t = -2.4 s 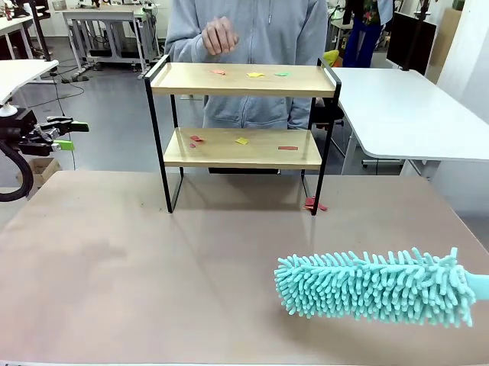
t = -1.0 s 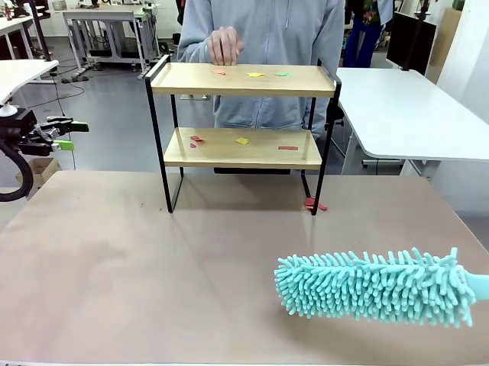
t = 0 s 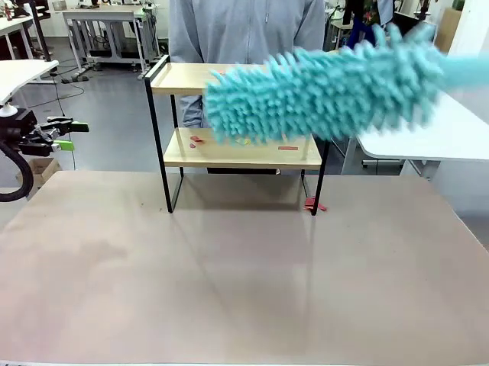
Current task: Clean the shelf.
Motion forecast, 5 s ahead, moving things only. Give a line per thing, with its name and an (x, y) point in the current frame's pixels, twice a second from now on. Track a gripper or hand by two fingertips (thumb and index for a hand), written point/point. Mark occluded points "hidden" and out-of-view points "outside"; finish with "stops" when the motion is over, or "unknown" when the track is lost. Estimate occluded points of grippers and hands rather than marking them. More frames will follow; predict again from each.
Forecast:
turquoise microfiber duster: (355, 86) (233, 2) (218, 4) (222, 2) (205, 2) (183, 16) (168, 20) (158, 28) (165, 44) (171, 56) (175, 58)
robot's right gripper: outside outside outside outside outside (180, 20)/(172, 18) (156, 20)/(148, 18) (143, 43)/(135, 42) (151, 67)/(143, 65) (157, 78)/(150, 77) (158, 79)/(151, 78)

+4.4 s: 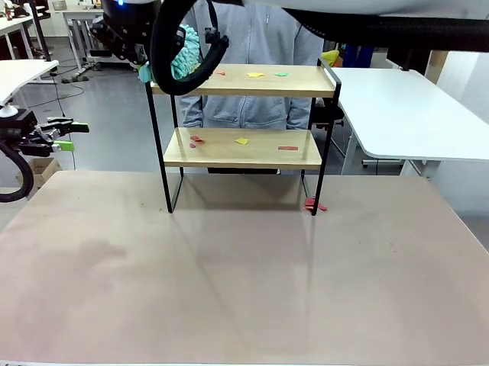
turquoise microfiber duster: (171, 56) (171, 57) (188, 59) (238, 62) (274, 63) (300, 65) (320, 65) (318, 48) (282, 27) (245, 66) (274, 151)
small red paper scrap: (219, 72) (219, 72) (219, 72) hidden hidden hidden (320, 207) stops
oblong yellow paper scrap: (255, 75) (255, 75) (255, 75) hidden hidden hidden (331, 207) (325, 215) stops
green paper scrap: (282, 74) (282, 74) (282, 74) hidden hidden hidden (325, 191) stops
robot's right gripper: (157, 78)/(149, 77) (158, 79)/(150, 78) (185, 84)/(178, 83) (239, 96)/(232, 95) (287, 99)/(281, 97) (332, 102)/(325, 100) (335, 100)/(328, 98) (339, 69)/(332, 67) (326, 55)/(319, 53) (287, 90)/(281, 89) (311, 168)/(308, 171)

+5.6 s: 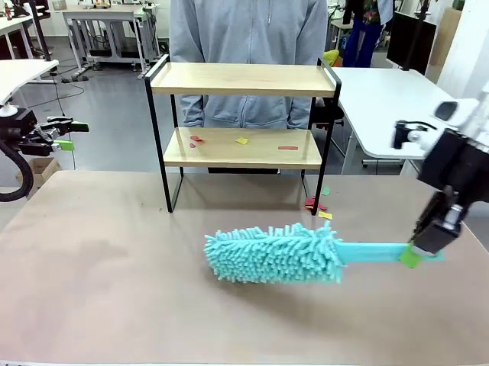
turquoise microfiber duster: (309, 254) (322, 242) (321, 246) (321, 246) (321, 246) (321, 246) (304, 233) (253, 177) (223, 146) (217, 145) (206, 139)
human hand: outside outside outside outside (281, 128)/(277, 136) (281, 129)/(277, 136) (281, 129)/(277, 136) (259, 115)/(254, 122) outside outside outside
robot's right gripper: (409, 257)/(408, 260) (426, 252)/(425, 255) (424, 254)/(423, 257) (424, 254)/(423, 257) (424, 254)/(423, 257) (424, 254)/(423, 257) (416, 249)/(415, 252) (345, 198)/(342, 199) (284, 172)/(278, 171) (275, 173)/(269, 172) (244, 163)/(237, 162)

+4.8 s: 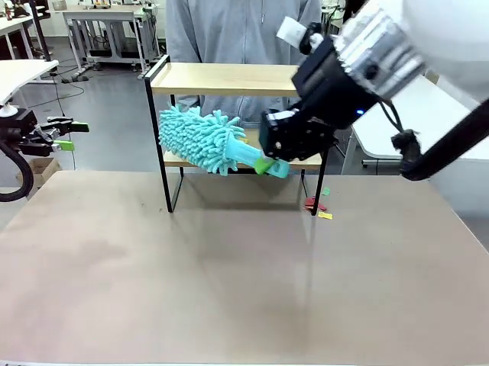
turquoise microfiber duster: (214, 145) (194, 130) (194, 125) (189, 121) (184, 123) (182, 129) (183, 132) (199, 139) (241, 143) (284, 143) (310, 142)
red paper strip: hidden (288, 148) hidden (288, 148) (288, 148) (288, 148) (288, 148) (288, 148) hidden hidden (291, 195)
robot's right gripper: (268, 171)/(262, 170) (220, 154)/(212, 153) (199, 148)/(191, 147) (191, 145)/(184, 145) (176, 143)/(169, 143) (178, 163)/(172, 163) (178, 165)/(172, 164) (198, 174)/(192, 173) (243, 183)/(237, 182) (299, 195)/(293, 193) (320, 189)/(314, 188)

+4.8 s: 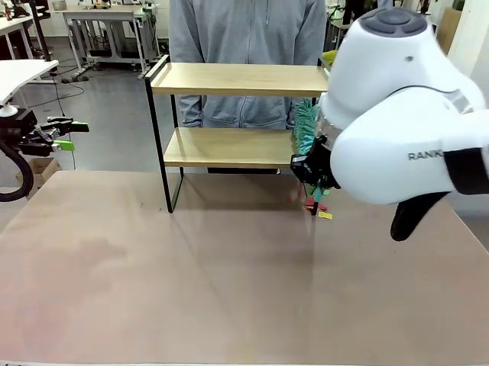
turquoise microfiber duster: (310, 143) (310, 142) (304, 139) (292, 140) (292, 175) (291, 209) (308, 232) (335, 246) (357, 257) stops
robot's right gripper: (320, 191)/(314, 189) (321, 194)/(315, 193) (315, 177)/(308, 176) (305, 172)/(299, 171) (299, 196)/(294, 197) (353, 231)/(350, 233) (429, 255)/(429, 257) (461, 266)/(461, 268) stops

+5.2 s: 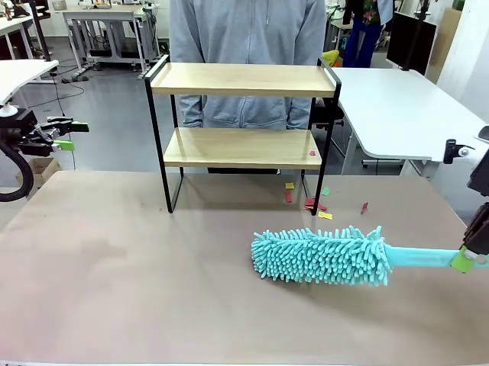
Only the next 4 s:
turquoise microfiber duster: (357, 257) (339, 231) (322, 206) (309, 187) (302, 178) (292, 165) (284, 156) stops
robot's left gripper: (76, 143)/(90, 125) (76, 143)/(90, 125) (73, 141)/(90, 121) (80, 156)/(98, 136) (80, 154)/(99, 135) (120, 180)/(135, 158) (128, 186)/(144, 162) (137, 182)/(152, 159) (178, 168)/(186, 145)
robot's right gripper: (460, 266)/(460, 269) (460, 266)/(460, 269) (440, 216)/(442, 219) (406, 181)/(408, 183) (405, 182)/(407, 184) (384, 165)/(386, 168) (378, 165)/(381, 168) stops

